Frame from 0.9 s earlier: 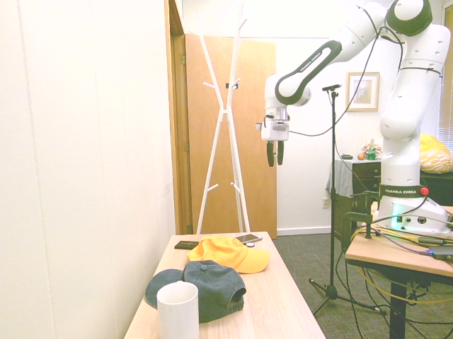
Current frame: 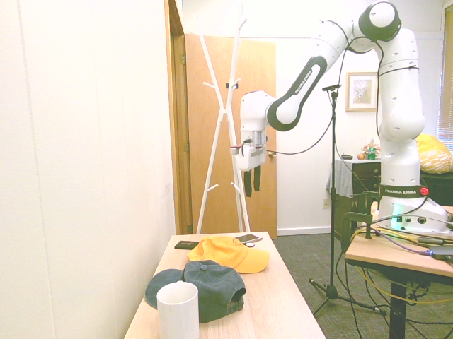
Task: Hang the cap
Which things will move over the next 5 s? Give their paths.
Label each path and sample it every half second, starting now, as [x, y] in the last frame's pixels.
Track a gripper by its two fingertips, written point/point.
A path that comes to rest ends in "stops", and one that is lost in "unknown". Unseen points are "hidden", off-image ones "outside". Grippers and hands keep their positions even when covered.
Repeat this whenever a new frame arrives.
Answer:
yellow baseball cap: [227, 255] [227, 255] [227, 255] [227, 255] [228, 255] [228, 254] [228, 254] [218, 242] [218, 191] [228, 136] [238, 100]
robot gripper: [248, 196]/[257, 191] [225, 216]/[233, 208] [207, 233]/[216, 223] [203, 241]/[212, 231] [204, 242]/[210, 235] [204, 243]/[208, 239] [205, 243]/[207, 241] [203, 220]/[206, 218] [210, 170]/[212, 167] [223, 116]/[225, 114] [233, 82]/[235, 79]

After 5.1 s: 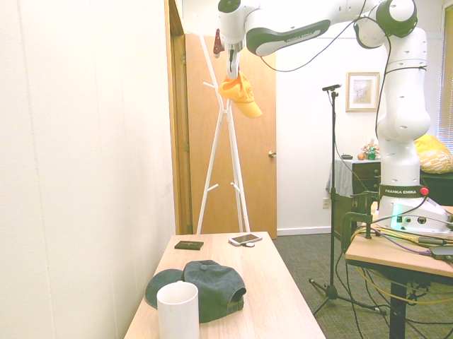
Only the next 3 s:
yellow baseball cap: [239, 93] [241, 73] [242, 93] [241, 103] stops
robot gripper: [234, 76]/[236, 73] [237, 54]/[239, 52] [237, 74]/[239, 71] [237, 85]/[239, 82] [237, 90]/[240, 83] [235, 93]/[240, 82] [229, 95]/[236, 86]

